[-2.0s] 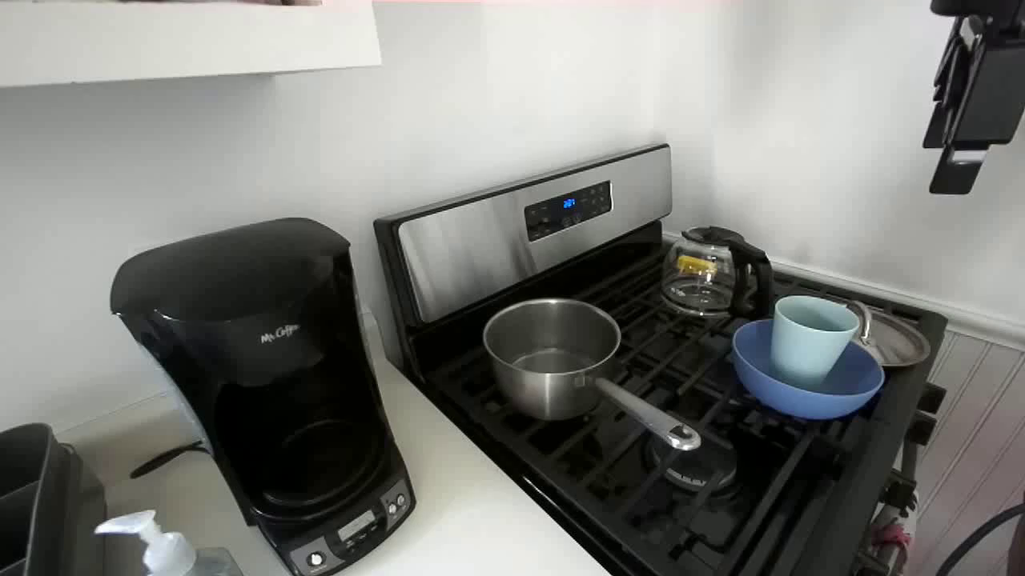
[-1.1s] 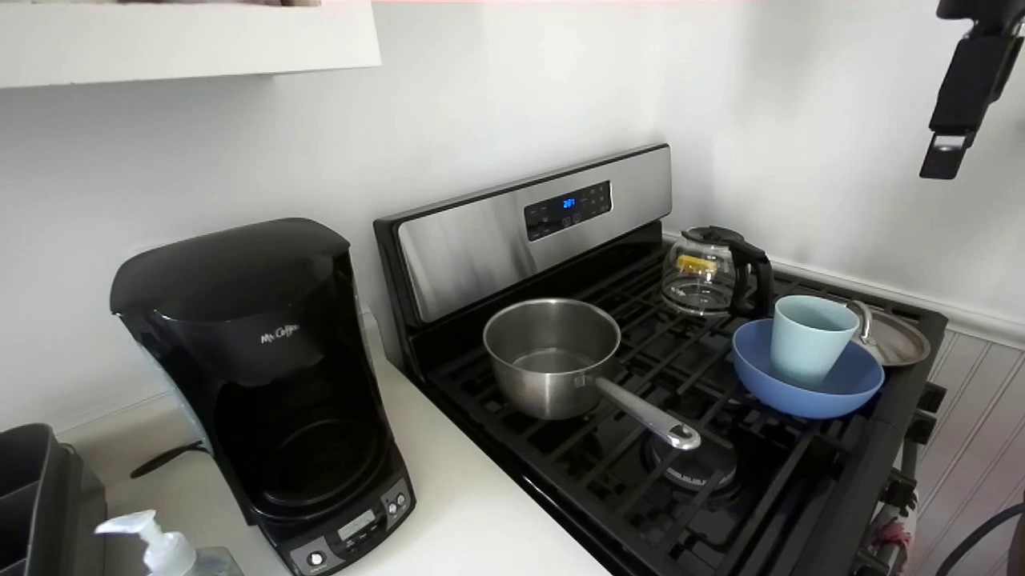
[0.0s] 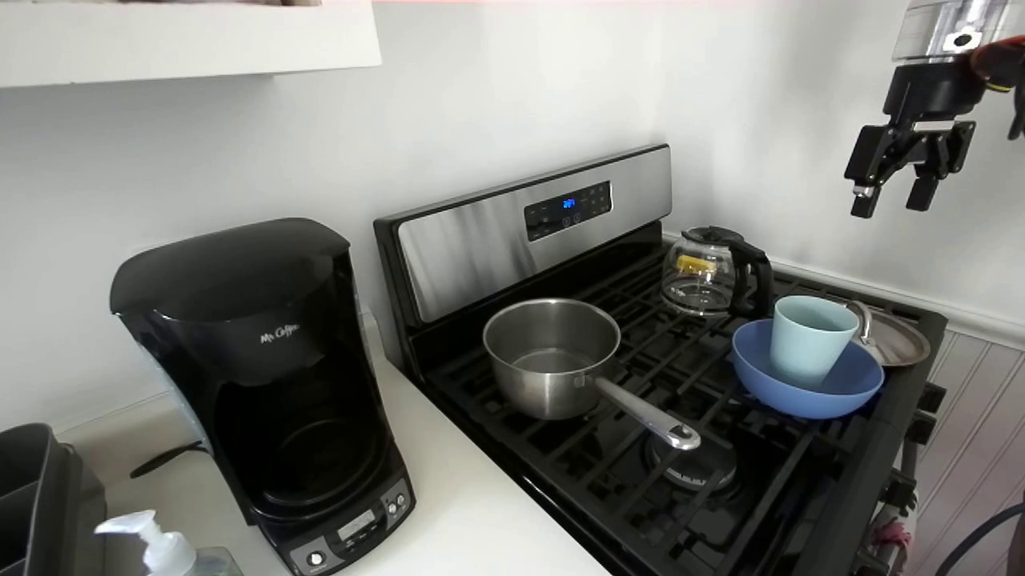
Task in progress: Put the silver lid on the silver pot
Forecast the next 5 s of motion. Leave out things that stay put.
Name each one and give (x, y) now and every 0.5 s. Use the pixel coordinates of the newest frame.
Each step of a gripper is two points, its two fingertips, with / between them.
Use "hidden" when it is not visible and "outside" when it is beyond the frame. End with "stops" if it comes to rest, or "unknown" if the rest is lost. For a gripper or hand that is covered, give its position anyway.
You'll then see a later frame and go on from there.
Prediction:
silver lid: (865, 333) (865, 333) (865, 333) (865, 333) (865, 333) (866, 333) (871, 328) (897, 289) (894, 245) (887, 237) (858, 225)
gripper: (915, 210)/(862, 218) (889, 290)/(835, 294) (891, 295)/(838, 299) (898, 303)/(844, 305) (889, 318)/(850, 320) (862, 310)/(852, 311) (863, 307)/(855, 308) (904, 265)/(896, 266) (892, 213)/(884, 215) (883, 205)/(878, 208) (869, 203)/(864, 206)

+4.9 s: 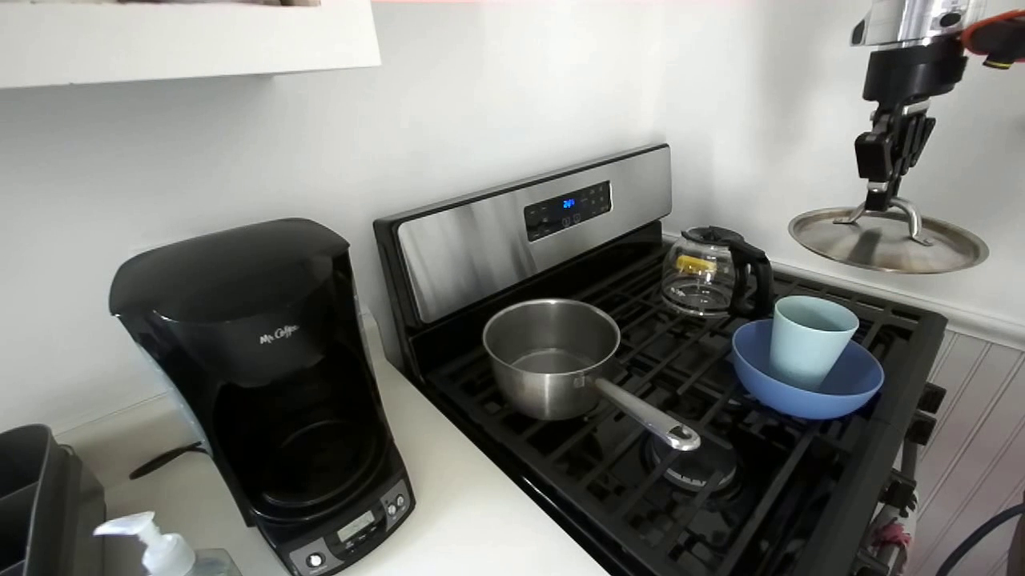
silver lid: (887, 238) (779, 187) (735, 187) (693, 195) (620, 264) (589, 272) (562, 300) (551, 323) (551, 327) stops
gripper: (882, 206)/(877, 209) (781, 158)/(776, 161) (712, 133)/(710, 136) (691, 162)/(689, 165) (614, 232)/(613, 238) (576, 240)/(577, 245) (552, 273)/(554, 278) (539, 298)/(541, 303) (540, 300)/(543, 305) (540, 296)/(547, 308) (531, 256)/(539, 285)

